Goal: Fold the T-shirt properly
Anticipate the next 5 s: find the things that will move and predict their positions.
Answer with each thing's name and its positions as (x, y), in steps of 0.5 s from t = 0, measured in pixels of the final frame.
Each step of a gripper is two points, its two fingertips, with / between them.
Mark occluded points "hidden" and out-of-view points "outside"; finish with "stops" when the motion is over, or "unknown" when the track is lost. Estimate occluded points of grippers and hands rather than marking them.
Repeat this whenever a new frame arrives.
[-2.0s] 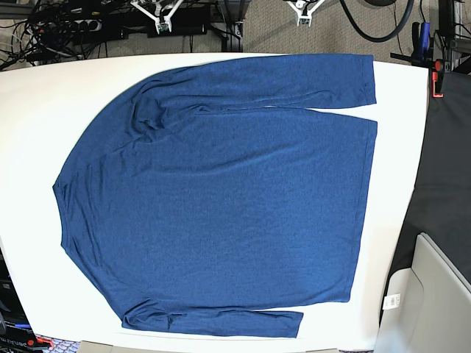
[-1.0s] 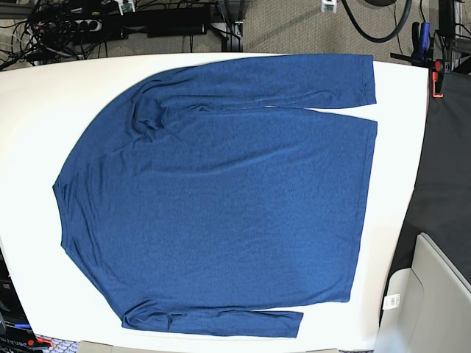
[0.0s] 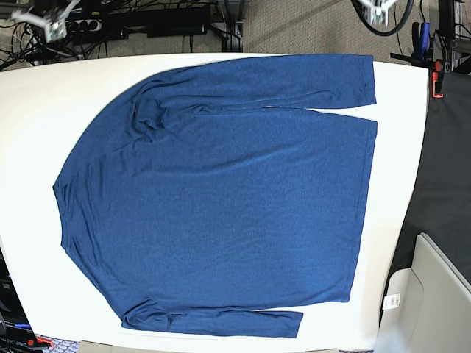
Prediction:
robot's left gripper: (364, 17)/(364, 16) (366, 69)/(365, 69) (385, 97)/(371, 97) (390, 90)/(370, 93) (378, 85)/(359, 86) (374, 81)/(356, 82) (357, 81)/(342, 80) (356, 79)/(355, 79) stops
robot's right gripper: (50, 34)/(50, 34) (44, 64)/(43, 64) (50, 96)/(39, 97) (58, 102)/(46, 103) (57, 106)/(46, 108) (57, 110)/(45, 111) (66, 108)/(54, 110) (94, 102)/(82, 104) (107, 101)/(90, 99) (122, 105)/(104, 100) (130, 116)/(129, 116)

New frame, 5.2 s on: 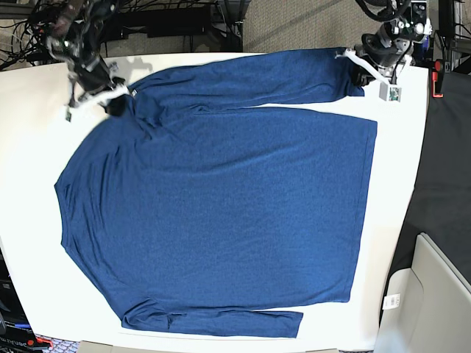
blue long-sleeved T-shirt: (222, 195) (206, 205) (203, 205) (203, 205) (203, 205) (203, 205) (210, 198) (220, 188) (218, 217) (216, 230) (216, 231)
robot's left gripper: (357, 84)/(356, 84) (360, 129)/(359, 129) (343, 145)/(341, 145) (350, 117)/(335, 117) (345, 103)/(331, 104) (332, 108)/(322, 109) (345, 101)/(344, 101) (368, 93)/(367, 93) (369, 156)/(368, 156) (362, 175)/(361, 175) (361, 169)/(356, 171)
robot's right gripper: (121, 107)/(120, 107) (78, 124)/(77, 124) (81, 141)/(80, 141) (81, 140)/(80, 140) (81, 140)/(80, 140) (81, 139)/(80, 138) (95, 130)/(94, 130) (108, 120)/(107, 120) (93, 182)/(92, 182) (108, 214)/(107, 214) (116, 210)/(110, 207)

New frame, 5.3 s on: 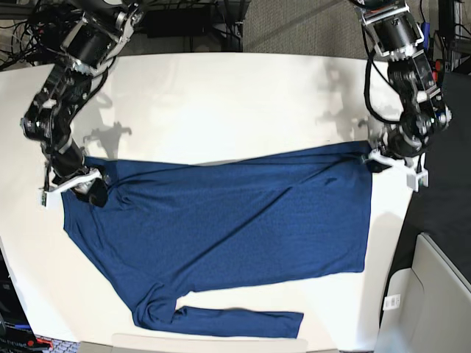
blue long-sleeved T-shirt: (216, 231) (216, 231) (216, 231) (216, 231) (216, 231) (216, 231) (218, 224) (219, 201) (216, 176) stops
robot's left gripper: (380, 167)/(371, 171) (368, 147)/(359, 151) (353, 150)/(344, 155) (342, 160)/(334, 167) (341, 163)/(341, 163) (345, 162)/(344, 162) (357, 155)/(356, 156) (364, 130)/(364, 130) (367, 107)/(367, 107) (368, 107)/(367, 107) (367, 111)/(366, 111)
robot's right gripper: (109, 201)/(97, 197) (90, 163)/(76, 161) (88, 161)/(75, 159) (89, 160)/(76, 157) (91, 149)/(80, 143) (87, 175)/(79, 166) (83, 153)/(82, 152) (78, 120)/(77, 120) (66, 95)/(65, 94) (79, 91)/(70, 84) (131, 88)/(118, 88)

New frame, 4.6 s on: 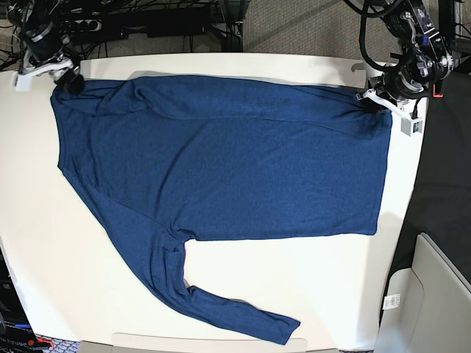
robot's left gripper: (368, 108)/(367, 108) (367, 111)/(366, 111) (367, 110)/(366, 110) (367, 109)/(366, 109) (367, 109)/(367, 109) (367, 106)/(367, 106) (366, 104)/(365, 104) (366, 104)/(365, 104) (366, 104)/(365, 104) (366, 102)/(365, 103) (402, 102)/(394, 105)
robot's right gripper: (85, 88)/(75, 83) (135, 88)/(123, 88) (150, 88)/(138, 86) (150, 115)/(149, 115) (136, 155)/(135, 155) (146, 120)/(129, 121) (145, 101)/(128, 101) (155, 111)/(149, 110) (140, 142)/(138, 142) (145, 139)/(138, 137) (131, 142)/(119, 141)

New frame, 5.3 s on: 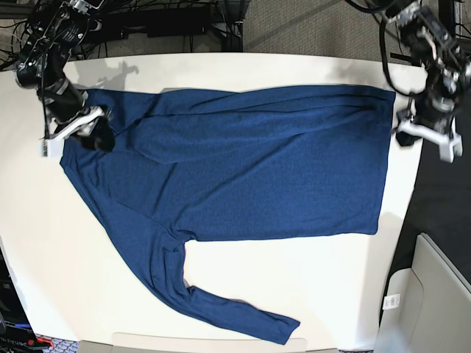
robot's left gripper: (407, 136)/(399, 140) (375, 207)/(368, 211) (377, 215)/(368, 223) (391, 223)/(383, 232) (378, 213)/(369, 221) (348, 214)/(337, 217) (346, 214)/(345, 214) (342, 209)/(340, 209) (346, 209)/(345, 209) (345, 209)/(343, 209) (345, 216)/(343, 216)
robot's right gripper: (116, 143)/(103, 142) (85, 201)/(71, 199) (85, 217)/(72, 214) (83, 222)/(70, 219) (84, 223)/(71, 219) (84, 223)/(71, 219) (88, 232)/(75, 228) (119, 253)/(96, 249) (120, 233)/(98, 230) (116, 223)/(107, 222) (131, 213)/(128, 213)

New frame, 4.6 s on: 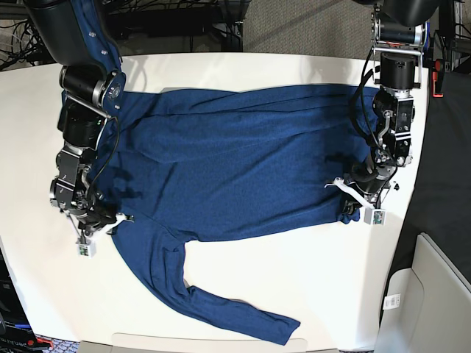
blue long-sleeved T-shirt: (216, 176) (218, 173) (219, 170) (219, 170) (219, 170) (220, 168) (221, 164) (219, 157) (215, 153) (210, 149) (211, 152)
robot's left gripper: (345, 209)/(343, 209) (352, 213)/(350, 213) (371, 209)/(369, 209) (363, 208)/(362, 208) (363, 208)/(362, 208) (362, 201)/(361, 201) (364, 203)/(362, 203) (367, 187)/(365, 187) (370, 171)/(369, 171) (373, 150)/(372, 150) (381, 158)/(369, 159)
robot's right gripper: (122, 224)/(116, 223) (117, 213)/(114, 213) (98, 205)/(95, 205) (128, 233)/(109, 237) (146, 218)/(128, 222) (151, 220)/(150, 220) (125, 213)/(124, 213) (114, 173)/(112, 172) (110, 164)/(109, 164) (105, 157)/(104, 157) (101, 163)/(90, 163)

